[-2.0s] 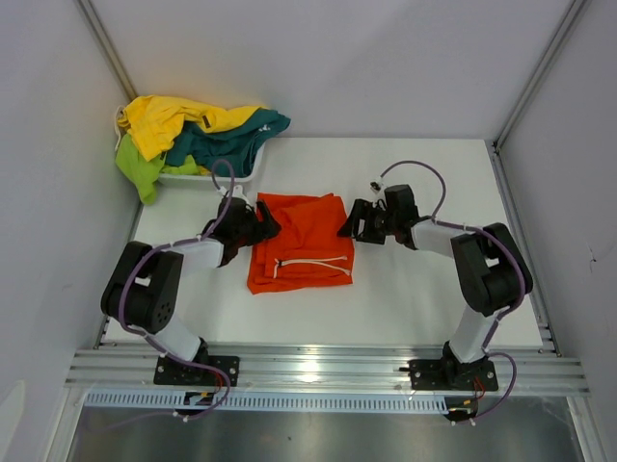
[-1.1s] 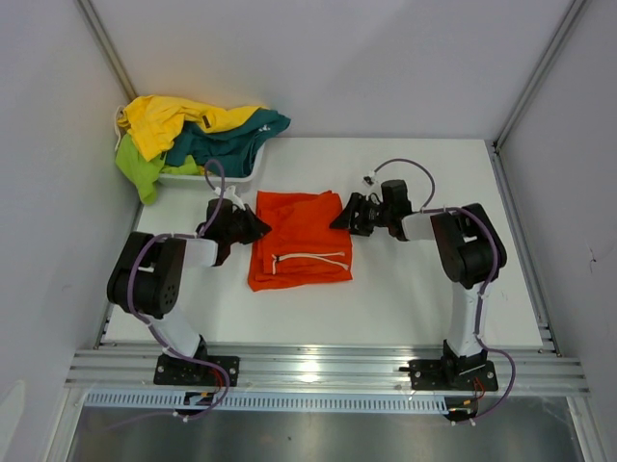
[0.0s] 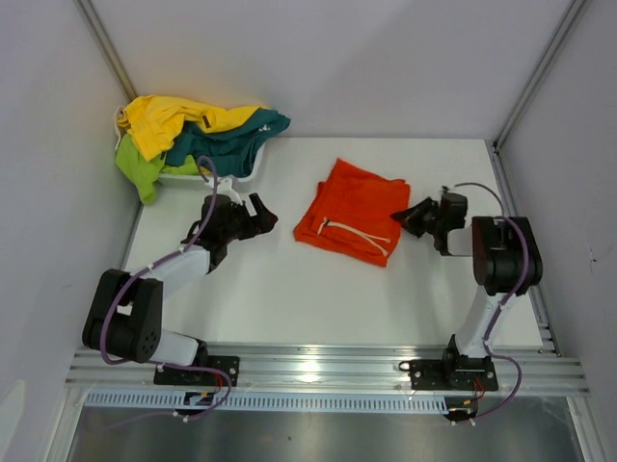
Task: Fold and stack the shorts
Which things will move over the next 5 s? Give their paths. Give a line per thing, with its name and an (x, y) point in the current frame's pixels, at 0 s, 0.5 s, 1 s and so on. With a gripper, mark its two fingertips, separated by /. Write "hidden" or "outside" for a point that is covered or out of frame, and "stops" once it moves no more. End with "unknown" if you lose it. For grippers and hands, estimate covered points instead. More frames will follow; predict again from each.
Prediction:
orange shorts: (356, 212) (426, 215) (444, 204) (455, 186) (461, 168) (462, 166) (462, 166) (466, 165) (472, 164) stops
robot's left gripper: (252, 224)/(276, 218) (257, 226)/(281, 221) (260, 227)/(285, 223) (265, 229)/(290, 226) (270, 233)/(294, 230) stops
robot's right gripper: (393, 216)/(393, 216) (447, 237)/(447, 237) (468, 231)/(468, 231) (482, 205)/(482, 205) (490, 182)/(488, 184) (487, 178)/(482, 205) (433, 151)/(456, 165) (405, 171)/(431, 168) (410, 169)/(430, 162) (421, 164)/(430, 161) (432, 160)/(449, 159)

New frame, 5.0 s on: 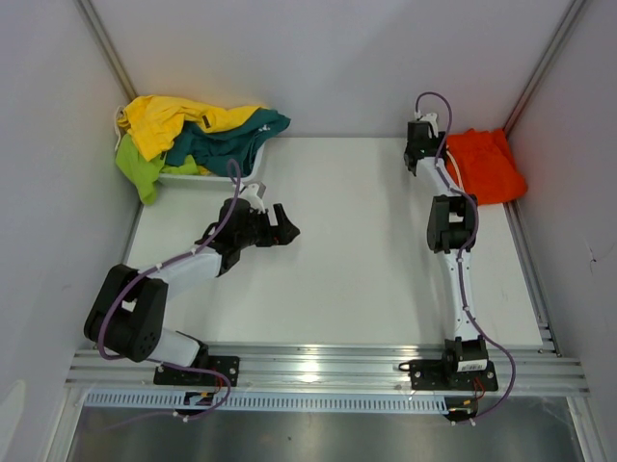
yellow shorts: (175, 120) (175, 120) (175, 120) (175, 120) (175, 120) (175, 119) (174, 104) (173, 100) (172, 101) (137, 107) (95, 228)
lime green shorts: (154, 164) (154, 164) (154, 164) (154, 164) (154, 164) (156, 164) (165, 161) (184, 187) (205, 225) (204, 231) (190, 199)
teal shorts: (228, 142) (228, 142) (228, 142) (228, 142) (228, 142) (228, 142) (229, 144) (237, 151) (248, 161) (248, 156) (235, 138)
white plastic basket: (200, 154) (200, 154) (200, 154) (200, 154) (200, 154) (200, 154) (202, 155) (207, 167) (213, 183) (210, 184) (201, 164)
robot's left gripper: (274, 232)/(298, 231) (270, 229)/(296, 227) (246, 216)/(273, 210) (186, 162)/(207, 140) (158, 163)/(169, 134) (152, 138)/(152, 137) (139, 97)/(139, 97) (164, 55)/(164, 55) outside outside outside
robot's right gripper: (434, 160)/(447, 159) (406, 146)/(434, 143) (389, 148)/(420, 152) (346, 203)/(375, 202) (341, 207)/(370, 206) (339, 209)/(368, 208) (337, 212)/(365, 211) (330, 220)/(356, 217) (302, 227)/(324, 219) (233, 257)/(248, 247) (206, 221)/(220, 218)

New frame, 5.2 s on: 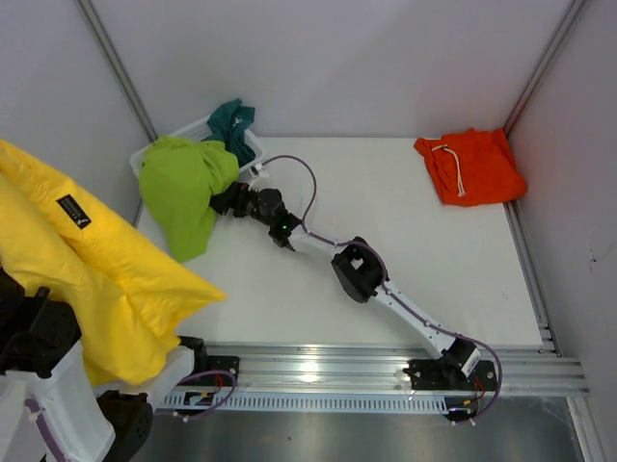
yellow shorts: (82, 269) (111, 196) (158, 166) (213, 183) (240, 199) (244, 217) (244, 223) (243, 225) (241, 227) (252, 233) (277, 247)
robot's left gripper: outside outside (74, 33)/(74, 33) (184, 84)/(184, 84) (208, 136)/(208, 136) (209, 159)/(209, 159) (211, 166)/(211, 166) (210, 168)/(210, 168) (209, 169)/(209, 169) (210, 171)/(210, 171) (224, 192)/(224, 192)
robot's right gripper: (208, 201)/(224, 201) (241, 170)/(259, 170) (311, 180)/(328, 169) (318, 252)/(332, 236) (304, 274)/(319, 260) (299, 276)/(313, 269) (295, 280)/(308, 277) (292, 274)/(307, 273) (288, 263)/(295, 263) (323, 261)/(323, 261) (366, 245)/(366, 245)

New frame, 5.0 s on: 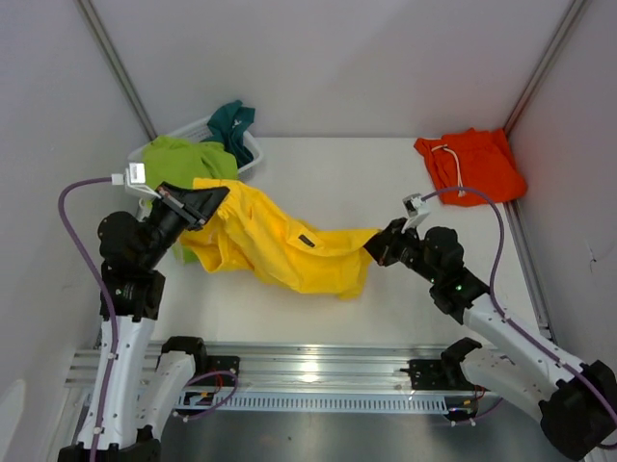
yellow shorts: (275, 245) (299, 263) (301, 267) (298, 268) (294, 269) (288, 283) (302, 273) (332, 256) (337, 253) stops
robot's left gripper: (226, 187)/(226, 187) (216, 233)/(216, 233) (220, 262)/(239, 253) (211, 265)/(232, 250) (197, 252)/(224, 238) (203, 261)/(230, 253) (214, 268)/(237, 258) (244, 278)/(265, 270) (274, 301)/(295, 295) (287, 310)/(306, 302) (288, 319)/(307, 310)
robot's right gripper: (359, 240)/(359, 240) (385, 275)/(385, 275) (372, 301)/(372, 301) (373, 308)/(374, 308) (375, 308)/(376, 308) (377, 308)/(377, 308) (391, 261)/(391, 261) (411, 223)/(411, 223) (413, 214)/(413, 214) stops

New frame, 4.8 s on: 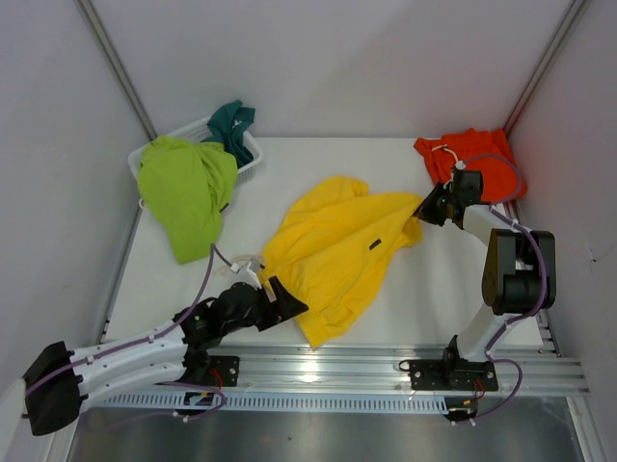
yellow shorts: (337, 252) (338, 251) (339, 248) (339, 247) (339, 247) (340, 245) (344, 243) (318, 208) (307, 192) (309, 210) (304, 218)
robot's left gripper: (287, 316)/(306, 306) (295, 313)/(309, 307) (300, 307)/(310, 303) (299, 312)/(313, 305) (303, 307)/(314, 300) (303, 294)/(310, 289) (315, 295)/(315, 295) (244, 174)/(244, 174) (193, 142)/(193, 142) (152, 98)/(152, 98) (156, 106)/(156, 106)
robot's right gripper: (412, 213)/(412, 213) (412, 213)/(412, 213) (412, 212)/(412, 212) (412, 210)/(412, 210) (412, 208)/(412, 208) (412, 208)/(412, 208) (414, 209)/(414, 209) (416, 203)/(416, 203) (426, 175)/(426, 175) (430, 197)/(430, 197) (469, 215)/(469, 215)

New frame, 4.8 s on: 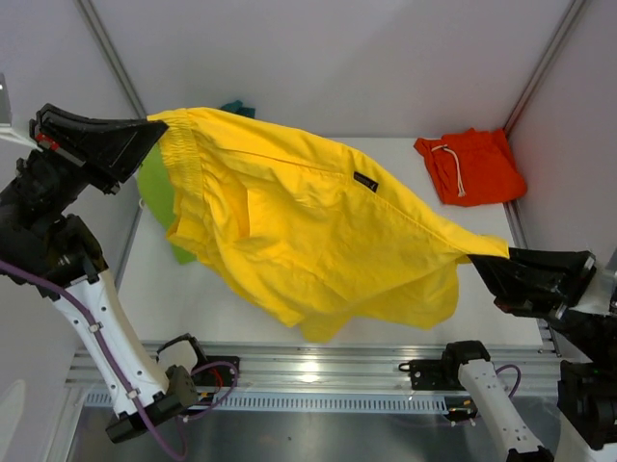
yellow shorts: (310, 223) (294, 208) (299, 173) (310, 150) (310, 230) (317, 240) (325, 222) (327, 215) stops
robot's left gripper: (161, 115)/(161, 115) (168, 80)/(168, 80) (206, 81)/(206, 81) (169, 93)/(169, 93) (172, 108)/(172, 108) (262, 163)/(262, 163) (278, 114)/(278, 114) (268, 111)/(284, 100) (260, 135)/(286, 128) (253, 222)/(281, 216) (240, 218)/(267, 208)
robot's right gripper: (463, 233)/(463, 233) (428, 162)/(428, 162) (431, 144)/(431, 144) (461, 172)/(461, 172) (458, 169)/(458, 169) (420, 219)/(420, 219) (422, 191)/(422, 191) (425, 165)/(441, 183) (355, 210)/(375, 214) (296, 289)/(310, 276) (287, 301)/(297, 287)

